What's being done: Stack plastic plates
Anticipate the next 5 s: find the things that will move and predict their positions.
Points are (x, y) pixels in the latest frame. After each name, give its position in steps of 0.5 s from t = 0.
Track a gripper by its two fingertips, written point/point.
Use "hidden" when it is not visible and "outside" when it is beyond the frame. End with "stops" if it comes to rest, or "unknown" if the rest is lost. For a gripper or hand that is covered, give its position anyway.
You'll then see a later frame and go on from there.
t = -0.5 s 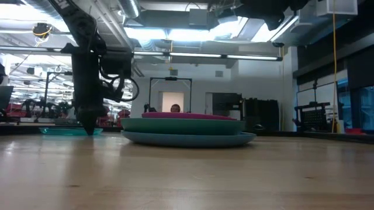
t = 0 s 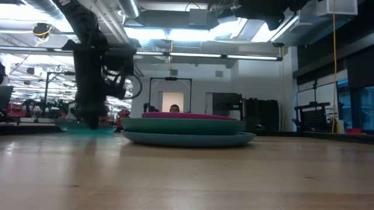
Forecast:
translucent orange plate: hidden hidden hidden hidden hidden hidden hidden hidden hidden (33, 111) (100, 98)
robot's left gripper: (95, 129)/(95, 129) (140, 87)/(139, 87) (167, 81)/(167, 81) (165, 89)/(161, 91) (90, 58)/(79, 50) outside outside outside outside outside (106, 54)/(106, 54)
robot's right gripper: outside/(235, 10) outside/(235, 9) outside/(235, 10) outside/(234, 7) outside/(232, 2) outside outside outside outside stops

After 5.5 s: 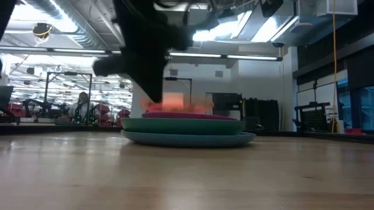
robot's left gripper: (158, 100)/(158, 100) (171, 119)/(170, 120) (172, 90)/(166, 93) (161, 38)/(157, 37) (129, 38)/(126, 34) (107, 40)/(103, 35) (101, 45)/(98, 41) (94, 34)/(89, 29) (96, 49)/(92, 44) stops
robot's right gripper: outside outside outside outside outside/(217, 7) (249, 18)/(246, 25) (282, 34)/(279, 39) (296, 40)/(296, 40) (295, 47)/(294, 47) (294, 52)/(294, 52) (294, 52)/(294, 52)

